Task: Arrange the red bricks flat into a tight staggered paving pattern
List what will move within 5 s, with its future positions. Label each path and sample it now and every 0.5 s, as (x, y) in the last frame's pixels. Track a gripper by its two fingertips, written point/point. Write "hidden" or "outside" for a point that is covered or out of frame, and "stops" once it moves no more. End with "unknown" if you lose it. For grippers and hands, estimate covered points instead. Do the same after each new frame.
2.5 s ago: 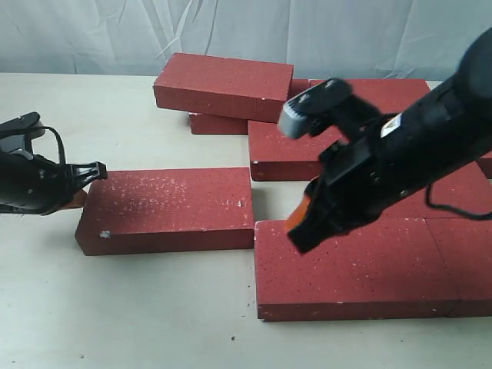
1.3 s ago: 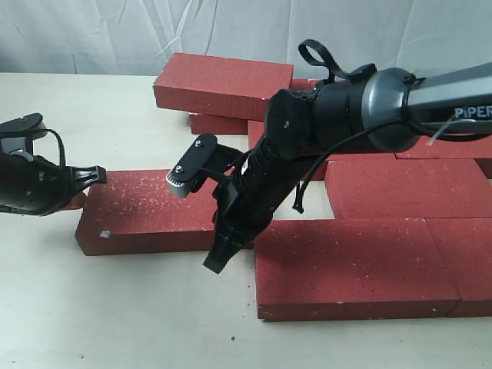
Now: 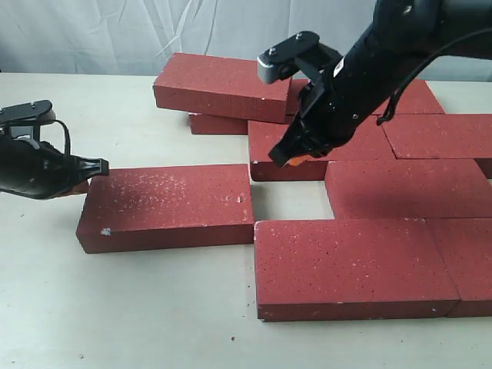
red brick with white speckles and a chip: (168, 207) (169, 205) (170, 204) (171, 203) (170, 203) (170, 202) (173, 201) (175, 199) (172, 200) (174, 200) (179, 200)
robot's left gripper: (82, 188)/(82, 187) (95, 183)/(95, 183) (100, 182)/(101, 182) (107, 185)/(108, 185) (70, 190)/(99, 184) (58, 204)/(59, 204) (94, 215)/(94, 215) (96, 214)/(96, 214) (88, 218)/(88, 218) stops
robot's right gripper: (291, 157)/(291, 157) (279, 188)/(279, 188) (278, 190)/(278, 190) (288, 181)/(289, 181) (296, 193)/(296, 193) (298, 189)/(298, 189) (296, 189)/(296, 189) (281, 192)/(281, 192) (227, 247)/(227, 247) (234, 243)/(234, 243) (236, 234)/(236, 234)

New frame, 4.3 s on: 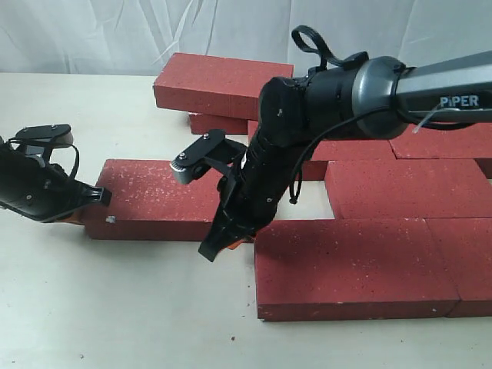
red brick with white speckles and a chip: (172, 200) (177, 200) (182, 200) (188, 201) (208, 201) (224, 200) (240, 199) (256, 198) stops
robot's left gripper: (88, 218)/(88, 218) (90, 217)/(90, 217) (95, 215)/(95, 215) (105, 214)/(105, 214) (122, 208)/(123, 208) (138, 204)/(139, 204) (156, 198)/(156, 198) (177, 197)/(179, 197) (157, 197)/(187, 196) (144, 186)/(178, 191) (158, 202)/(159, 202)
robot's right gripper: (228, 242)/(228, 242) (236, 234)/(236, 234) (234, 244)/(235, 244) (266, 191)/(266, 191) (347, 213)/(347, 213) (357, 193)/(357, 193) (348, 191)/(348, 191) (346, 189)/(346, 189) (346, 189)/(346, 189) (345, 186)/(345, 186) (337, 190)/(337, 190)

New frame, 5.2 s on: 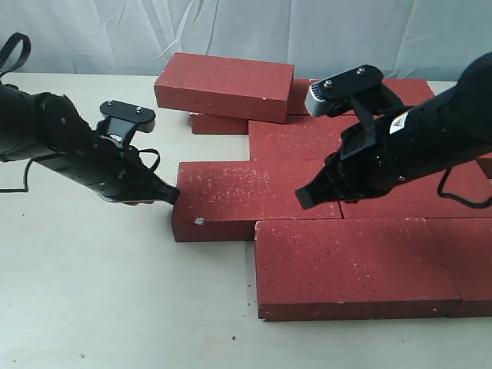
plain red brick: (224, 87) (224, 87) (224, 87) (224, 87) (224, 87) (224, 87) (226, 87) (219, 84) (207, 74) (156, 93) (119, 112)
robot's left gripper: (152, 197)/(153, 197) (91, 166)/(91, 166) (90, 141)/(91, 141) (89, 42)/(89, 42) (116, 65)/(116, 65) (153, 81)/(154, 81) (162, 82)/(162, 82) (156, 61)/(156, 61) (134, 63)/(134, 63) (70, 87)/(71, 87) (39, 113)/(39, 113)
robot's right gripper: (317, 189)/(317, 189) (324, 154)/(324, 154) (352, 138)/(352, 138) (322, 68)/(322, 68) (313, 84)/(313, 84) (305, 86)/(305, 86) (297, 86)/(297, 86) (297, 70)/(297, 70) (284, 75)/(284, 75) (229, 94)/(229, 94) (198, 104)/(198, 104)

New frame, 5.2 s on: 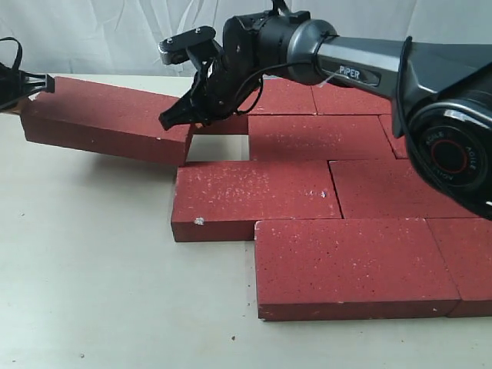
plain red brick: (110, 120) (110, 125) (110, 129) (109, 130) (107, 133) (109, 146) (111, 151) (111, 149) stops
robot's left gripper: (33, 108)/(33, 108) (26, 110)/(26, 110) (30, 125)/(31, 124) (9, 128)/(36, 122) (2, 137)/(30, 130) outside/(13, 131) outside outside outside stops
robot's right gripper: (194, 123)/(194, 123) (186, 112)/(186, 112) (187, 135)/(187, 135) (188, 123)/(205, 114) (186, 146)/(206, 136) (199, 131)/(202, 129) (127, 189)/(127, 189) (141, 178)/(141, 178) (141, 178)/(141, 178) (132, 179)/(132, 179) (167, 195)/(167, 195)

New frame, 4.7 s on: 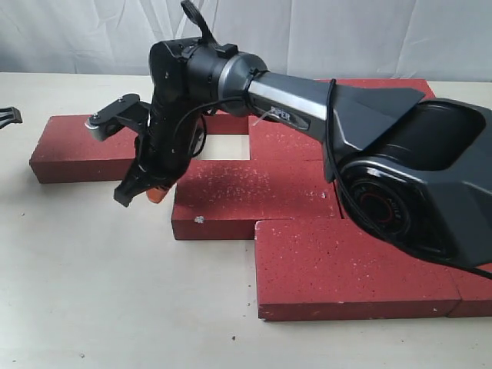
plain red brick: (111, 147) (111, 147) (111, 147) (111, 147) (112, 147) (115, 146) (112, 145) (113, 146) (117, 148) (123, 148) (127, 148)
robot's left gripper: outside outside outside (18, 142)/(19, 142) (36, 137)/(36, 137) (48, 129)/(48, 129) (49, 128)/(49, 128) (51, 131)/(51, 131) (53, 133)/(54, 133) (57, 134)/(58, 134) (58, 134)/(59, 134)
robot's right gripper: (153, 196)/(153, 196) (167, 196)/(167, 196) (141, 120)/(142, 120) (204, 123)/(204, 123) (208, 123)/(208, 123) (205, 122)/(205, 122) (192, 137)/(192, 137) (190, 143)/(190, 143) (195, 140)/(195, 140) (205, 132)/(205, 132) (227, 117)/(227, 117)

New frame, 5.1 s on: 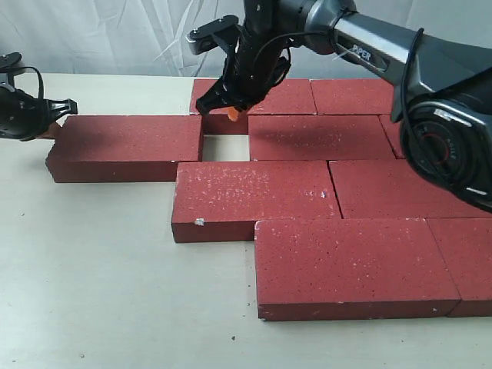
plain red brick: (127, 148) (136, 148) (153, 148) (173, 146) (178, 145) stops
robot's left gripper: (58, 134)/(59, 134) (64, 135)/(64, 135) (82, 135)/(82, 135) (113, 130)/(114, 130) (118, 128)/(119, 128) (91, 130)/(122, 127) (75, 153)/(106, 146) (102, 151)/(103, 151) (111, 150)/(112, 150) (95, 151)/(96, 151) (75, 137)/(75, 137)
robot's right gripper: (235, 116)/(235, 116) (285, 127)/(285, 127) (343, 165)/(343, 165) (355, 169)/(355, 169) (354, 167)/(354, 167) (354, 166)/(354, 166) (353, 165)/(353, 165) (352, 163)/(352, 163) stops

